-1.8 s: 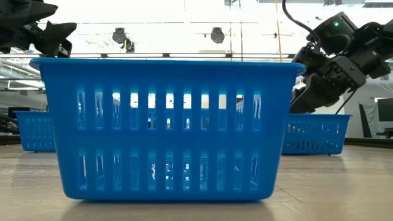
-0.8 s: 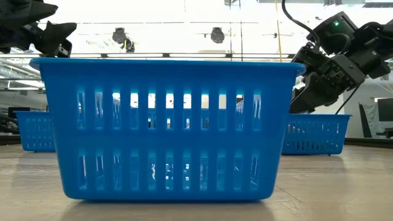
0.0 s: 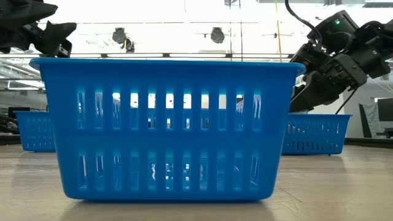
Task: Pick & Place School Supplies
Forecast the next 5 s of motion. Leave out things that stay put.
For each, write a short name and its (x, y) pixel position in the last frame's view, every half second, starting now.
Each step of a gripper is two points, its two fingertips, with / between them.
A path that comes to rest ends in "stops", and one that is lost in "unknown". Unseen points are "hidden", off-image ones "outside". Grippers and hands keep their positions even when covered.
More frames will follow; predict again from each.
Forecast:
robot's right gripper: (285, 111)/(278, 114) (283, 108)/(277, 112) (282, 104)/(274, 111) (258, 86)/(259, 88) (255, 105)/(261, 105) (254, 134)/(262, 134) (261, 139)/(268, 138) (267, 142)/(273, 140) (271, 146)/(275, 144) (263, 141)/(267, 140) (252, 127)/(256, 127)

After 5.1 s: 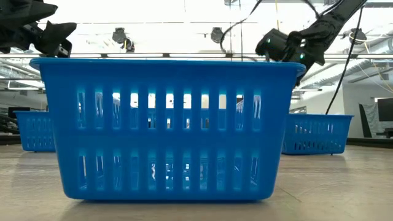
yellow and green packet: hidden hidden (281, 106) (297, 107) (299, 111) (303, 110) (303, 111) hidden hidden hidden hidden
robot's right gripper: (251, 121)/(255, 121) (267, 99)/(267, 103) (285, 109)/(282, 113) (303, 114)/(297, 119) (315, 121)/(308, 126) (323, 123)/(316, 127) (322, 121)/(315, 126) (313, 113)/(302, 120) (303, 104)/(292, 111) (270, 100)/(269, 96) (290, 118)/(286, 116)

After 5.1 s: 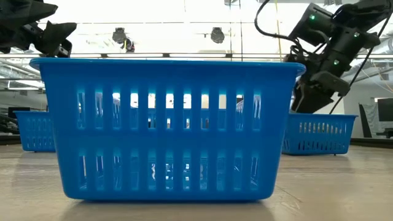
robot's right gripper: (293, 121)/(289, 119) (299, 123)/(296, 122) (286, 104)/(284, 106) (270, 76)/(269, 82) (268, 71)/(267, 77) (265, 67)/(264, 73) (258, 69)/(261, 74) (259, 81)/(264, 83) (267, 119)/(278, 117) (267, 137)/(277, 135) (271, 143)/(282, 142)

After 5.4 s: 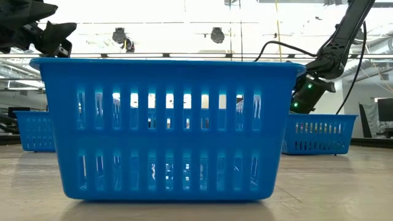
yellow and green packet: hidden hidden hidden (291, 98) (299, 87) (308, 95) (304, 111) (306, 116) (308, 121) stops
robot's right gripper: (275, 145)/(283, 143) (269, 142)/(275, 142) (261, 110)/(264, 111) (281, 86)/(279, 90) (302, 98)/(296, 103) (313, 109)/(305, 112) (313, 128)/(306, 129) (314, 127)/(304, 129) (293, 85)/(281, 91) (237, 72)/(235, 75) (215, 97)/(215, 98)

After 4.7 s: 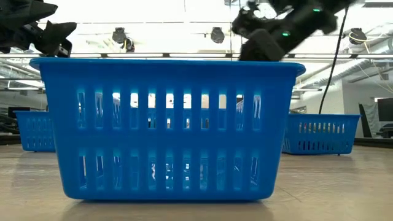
robot's left gripper: (74, 23)/(56, 8) (74, 23)/(56, 8) (74, 24)/(56, 8) (74, 24)/(56, 8) (74, 24)/(56, 8) (74, 24)/(56, 8) (74, 23)/(56, 8) (74, 23)/(56, 8) (80, 16)/(65, 1) (135, 52)/(136, 43) (169, 109)/(181, 104)
robot's right gripper: (222, 86)/(224, 87) (214, 111)/(212, 111) (213, 133)/(209, 130) (213, 133)/(208, 131) (213, 134)/(207, 132) (208, 82)/(205, 89) (235, 50)/(232, 57) (270, 43)/(264, 49) (279, 39)/(275, 45) (277, 42)/(272, 47) (277, 43)/(273, 48)

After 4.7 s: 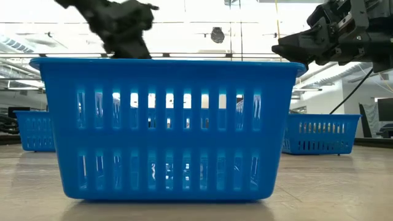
teal box: hidden hidden hidden hidden hidden (202, 41) (196, 43) (180, 59) (168, 117) (168, 155) (168, 166)
robot's left gripper: (153, 80)/(158, 70) (162, 125)/(177, 123) (157, 149)/(174, 149) (162, 149)/(168, 150) (174, 114)/(175, 114) (196, 66)/(195, 66) (187, 52)/(186, 50) (162, 76)/(161, 73) (165, 106)/(162, 98) (184, 80)/(182, 68) (204, 87)/(212, 77)
robot's right gripper: (277, 43)/(273, 48) (277, 43)/(273, 48) (277, 44)/(273, 49) (277, 45)/(273, 50) (277, 46)/(273, 52) (275, 50)/(272, 55) (271, 51)/(269, 56) (272, 51)/(269, 56) (272, 52)/(269, 57) (272, 56)/(270, 61) (272, 57)/(270, 61)

